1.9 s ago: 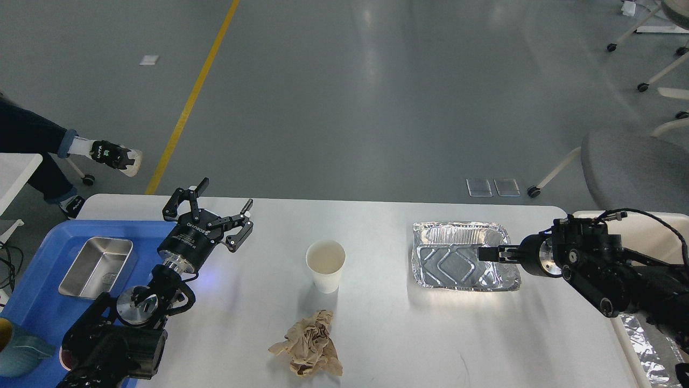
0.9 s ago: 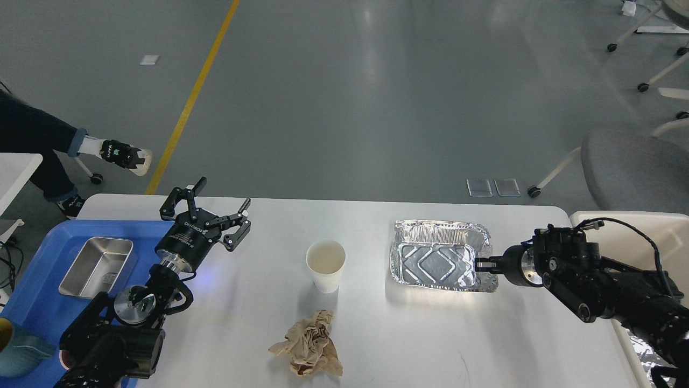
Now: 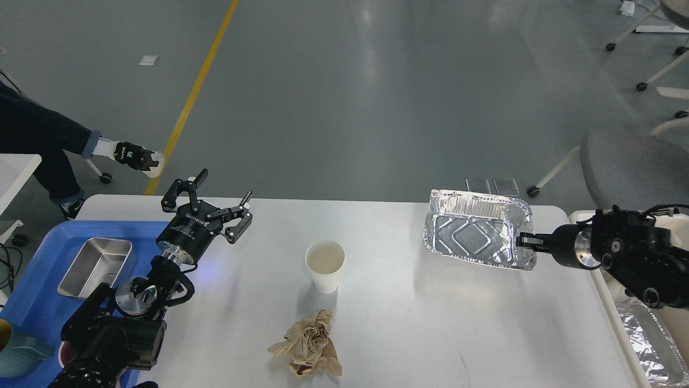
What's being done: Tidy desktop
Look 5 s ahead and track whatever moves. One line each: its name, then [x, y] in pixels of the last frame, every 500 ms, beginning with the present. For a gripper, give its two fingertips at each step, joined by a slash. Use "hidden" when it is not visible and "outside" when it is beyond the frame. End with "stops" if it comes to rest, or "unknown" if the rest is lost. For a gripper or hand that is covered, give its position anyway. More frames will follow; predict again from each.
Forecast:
aluminium foil tray: [479, 230] [458, 225] [440, 239] [420, 232] [421, 236] [423, 236] [424, 234] [424, 232] [426, 230] stops
robot's left gripper: [213, 171]/[252, 191] [222, 172]/[260, 194] [220, 170]/[259, 192] [162, 153]/[207, 172] [150, 157]/[181, 189] [181, 156]/[192, 193] [181, 175]/[168, 210] [22, 157]/outside outside [166, 154]/[127, 171] [276, 215]/[239, 227]
robot's right gripper: [514, 239]/[514, 239] [493, 228]/[493, 228] [469, 244]/[469, 244] [455, 237]/[455, 237] [453, 243]/[453, 243] [455, 243]/[455, 243] [457, 241]/[457, 241] [455, 239]/[455, 239] [458, 237]/[458, 237] stops

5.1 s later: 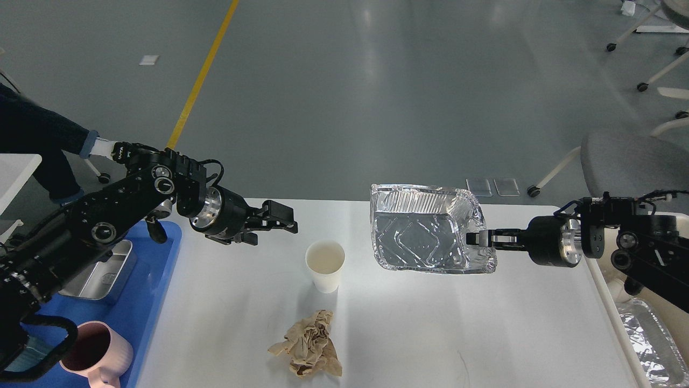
aluminium foil tray: [432, 230] [441, 230] [440, 233] [442, 236] [432, 248] [419, 263] [403, 264] [400, 258] stops
white paper cup: [325, 265] [325, 265] [325, 265] [317, 264] [265, 159] [254, 62] [401, 149] [435, 185] [425, 212] [413, 239] [429, 241]
robot's left gripper: [291, 223]/[254, 234] [327, 251]/[289, 259] [309, 256]/[299, 258] [301, 260]/[301, 260] [233, 229]/[233, 229] [227, 58]/[227, 58] [377, 137]/[377, 137] [413, 184]/[413, 184] [396, 219]/[396, 219] [405, 229]/[385, 227] [415, 204]/[371, 204]
robot's right gripper: [463, 236]/[463, 236] [473, 236]/[473, 236] [472, 239]/[472, 239] [474, 242]/[474, 242] [470, 251]/[470, 251] [451, 268]/[451, 268] [436, 265]/[436, 265] [432, 261]/[432, 261] stops

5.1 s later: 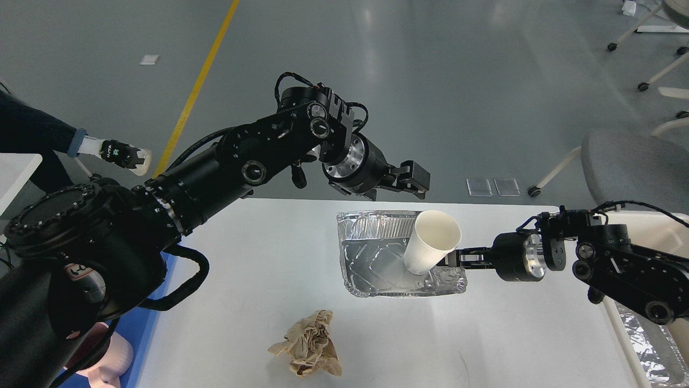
aluminium foil tray: [401, 254] [406, 253] [419, 250] [423, 247] [423, 245] [427, 246] [433, 246] [436, 249] [438, 251] [440, 253] [439, 247]
white paper cup: [432, 241] [437, 240] [450, 237] [455, 234] [455, 232] [458, 234] [464, 234] [468, 237] [469, 239] [471, 241] [472, 234]
crumpled brown paper: [308, 345] [308, 345] [308, 345] [308, 345] [308, 345] [308, 345] [308, 345] [308, 345] [292, 333] [269, 308] [177, 234]
robot's left gripper: [420, 193]/[375, 195] [390, 133]/[348, 150] [256, 146]/[235, 174] [91, 183]/[68, 213] outside [176, 215]/[139, 228] [291, 302]/[254, 303] [335, 316]/[297, 316] [316, 338]/[307, 337] [294, 318]/[294, 318] [177, 230]/[175, 230]
robot's right gripper: [432, 258]/[432, 258] [437, 257]/[437, 257] [451, 254]/[451, 254] [456, 251]/[456, 251] [455, 250]/[455, 250] [457, 251]/[457, 251] [464, 251]/[464, 251] [468, 255]/[468, 255] stops

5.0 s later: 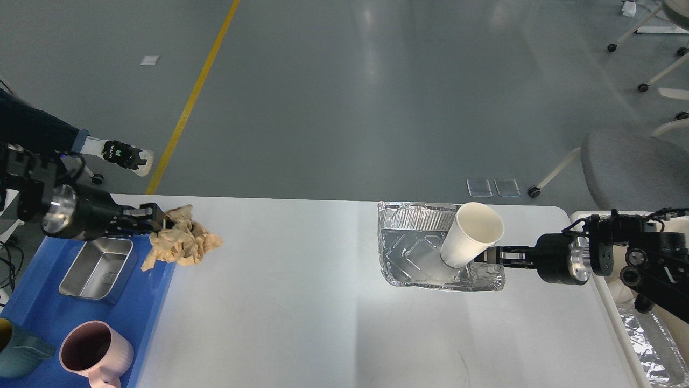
aluminium foil tray: [439, 247] [442, 241] [443, 238] [444, 238] [444, 238] [445, 239] [448, 239] [453, 239] [459, 211] [576, 187] [647, 244]
white paper cup: [472, 234] [474, 230] [476, 227] [476, 227] [477, 227] [477, 228] [481, 228] [488, 230] [496, 205] [617, 200] [674, 255]
crumpled brown paper: [181, 239] [116, 129] [168, 105] [287, 147] [407, 190] [428, 219] [430, 223] [435, 224] [438, 197] [567, 169] [645, 229]
robot's left gripper: [181, 234]/[179, 234] [52, 84]/[51, 85] [210, 79]/[208, 80] [373, 111]/[370, 112] [425, 177]/[420, 178] [419, 201]/[404, 200] [435, 172]/[391, 179] [444, 153]/[402, 169] outside/[336, 34] [212, 135]/[252, 154] [219, 161]/[256, 180]
robot's right gripper: [471, 254]/[471, 254] [473, 245]/[473, 245] [473, 244]/[473, 244] [475, 246]/[475, 246] [476, 245]/[476, 245] [476, 245]/[476, 245] [479, 245]/[479, 245] [486, 245]/[486, 245] [488, 225]/[488, 225] [602, 214]/[602, 214] [688, 281]/[688, 281]

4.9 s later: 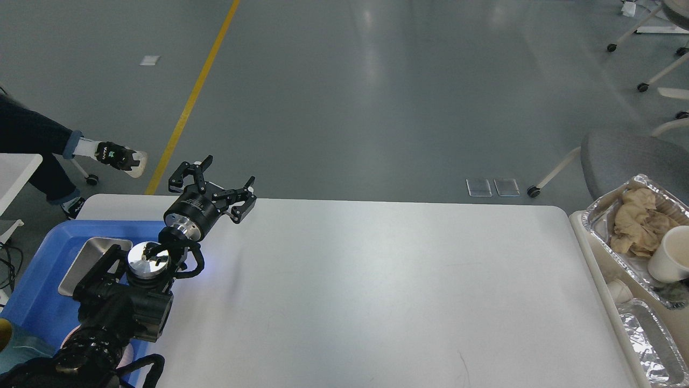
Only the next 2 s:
aluminium foil tray: [643, 239] [671, 266] [657, 312] [650, 328] [650, 329]
white paper cup: [674, 255] hidden hidden [664, 368] [664, 368]
crumpled brown paper: [639, 222] [672, 262] [644, 302] [632, 323] [632, 327]
robot's left gripper: [216, 157]/[254, 176] [220, 175]/[255, 196] [214, 178]/[248, 199] [206, 169]/[241, 192] [181, 137]/[218, 162]
robot's right gripper: [675, 268]/[675, 268] outside outside outside outside/[660, 145]

